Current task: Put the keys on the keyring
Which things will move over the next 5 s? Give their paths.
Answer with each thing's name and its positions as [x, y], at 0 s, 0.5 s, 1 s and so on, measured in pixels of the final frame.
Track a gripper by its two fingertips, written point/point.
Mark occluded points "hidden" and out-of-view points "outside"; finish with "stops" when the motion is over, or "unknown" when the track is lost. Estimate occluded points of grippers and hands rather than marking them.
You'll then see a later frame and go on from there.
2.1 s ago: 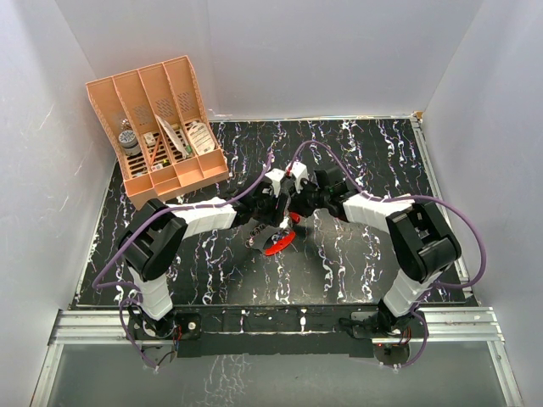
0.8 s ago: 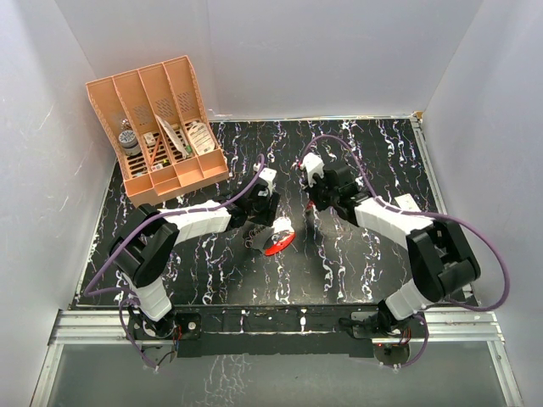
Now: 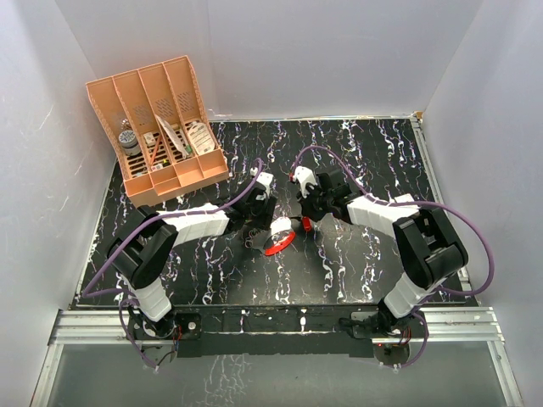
key with red tag: [305, 222] [315, 210] [305, 223] [301, 224] [304, 223] [310, 221] [314, 217] [316, 215] stops
robot's left gripper: [256, 217]/[270, 222] [256, 217]/[270, 222] [255, 216]/[270, 221] [255, 217]/[269, 221] [266, 212]/[280, 217] [272, 217]/[286, 223] [280, 214]/[292, 218] [282, 214]/[291, 217] [275, 215]/[285, 217] [270, 213]/[281, 215] [261, 219]/[276, 221]
robot's right gripper: [302, 213]/[302, 213] [312, 203]/[312, 203] [300, 218]/[300, 218] [295, 219]/[295, 219] [297, 217]/[297, 217] [303, 213]/[303, 213] [312, 210]/[312, 210] [318, 204]/[318, 204] stops

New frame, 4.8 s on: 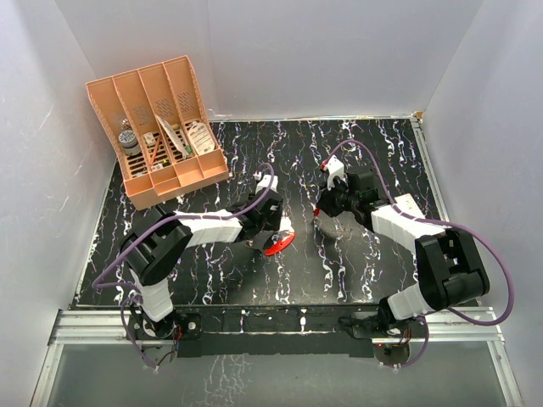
key with red tag: [316, 213] [316, 213] [313, 216] [309, 222] [301, 231] [296, 232] [294, 231] [294, 229] stops
robot's left gripper: [263, 217]/[277, 219] [259, 221]/[274, 223] [271, 225]/[273, 225] [268, 221]/[270, 222] [265, 221]/[272, 222] [272, 211]/[279, 213] [269, 220]/[276, 221] stops
robot's right gripper: [317, 205]/[317, 205] [316, 205]/[316, 205] [315, 205]/[315, 205] [306, 214]/[306, 214] [300, 227]/[300, 227] [293, 232]/[293, 232] [287, 222]/[287, 222] [289, 221]/[289, 221] [289, 218]/[289, 218] stops

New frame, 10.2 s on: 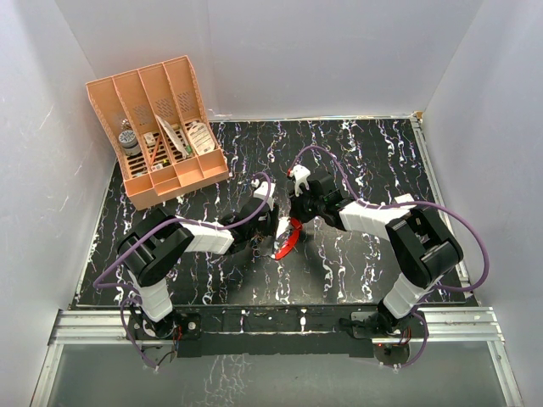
key with red tag: [294, 223] [294, 222] [296, 222] [298, 220] [300, 220] [301, 220] [300, 220] [301, 223] [294, 223] [286, 224] [284, 222]
robot's left gripper: [268, 220]/[277, 222] [268, 220]/[277, 222] [268, 220]/[277, 222] [268, 220]/[277, 222] [269, 219]/[277, 221] [270, 218]/[278, 220] [267, 219]/[277, 221] [258, 224]/[270, 228] [262, 216]/[275, 221] [270, 213]/[278, 217] [277, 215]/[283, 219]

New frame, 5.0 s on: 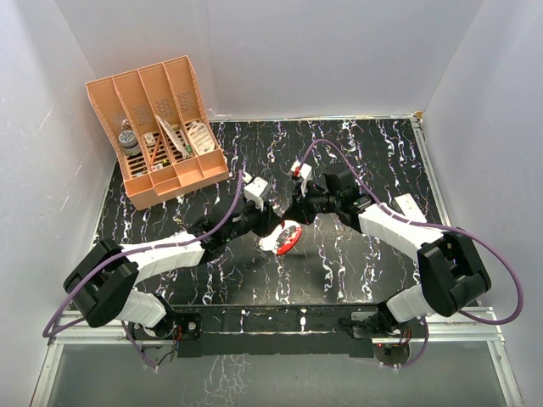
key with red tag: [283, 222] [283, 223] [286, 223] [285, 222] [284, 222] [282, 222] [281, 221] [281, 221] [280, 221] [276, 218] [273, 211]
robot's left gripper: [277, 215]/[283, 219] [279, 219]/[283, 222] [281, 220]/[281, 221] [280, 221]/[281, 221] [277, 219]/[278, 220] [274, 221]/[275, 222] [277, 217]/[277, 218] [279, 222]/[280, 223] [275, 221]/[284, 227] [263, 220]/[275, 226] [255, 209]/[269, 215]
robot's right gripper: [282, 216]/[282, 216] [281, 219]/[281, 218] [280, 219]/[280, 219] [280, 219]/[280, 219] [280, 211]/[281, 210] [280, 211]/[282, 207] [279, 218]/[282, 214] [280, 219]/[281, 217] [279, 217]/[279, 217] [276, 210]/[276, 210] [273, 204]/[273, 204]

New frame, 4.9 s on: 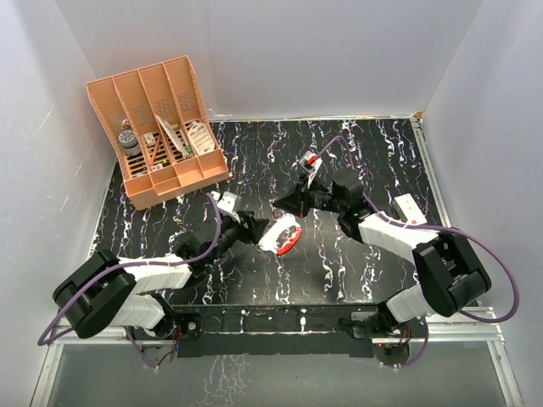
key with red tag: [274, 212] [271, 209] [270, 207] [278, 210] [286, 215] [294, 221] [302, 226] [288, 211] [283, 212] [279, 212] [278, 210]
robot's left gripper: [254, 212]/[268, 219] [255, 205]/[269, 212] [253, 201]/[269, 208] [255, 196]/[272, 204] [250, 204]/[266, 211] [262, 206]/[278, 212] [265, 212]/[281, 217] [273, 208]/[288, 218] [272, 205]/[288, 216] [273, 204]/[286, 214] [280, 207]/[282, 209]
robot's right gripper: [273, 203]/[273, 203] [272, 202]/[272, 202] [272, 199]/[272, 199] [274, 201]/[274, 201] [298, 212]/[298, 212] [303, 211]/[303, 211] [303, 220]/[303, 220] [290, 203]/[290, 203] [285, 205]/[285, 205] [281, 208]/[281, 208] [281, 206]/[281, 206]

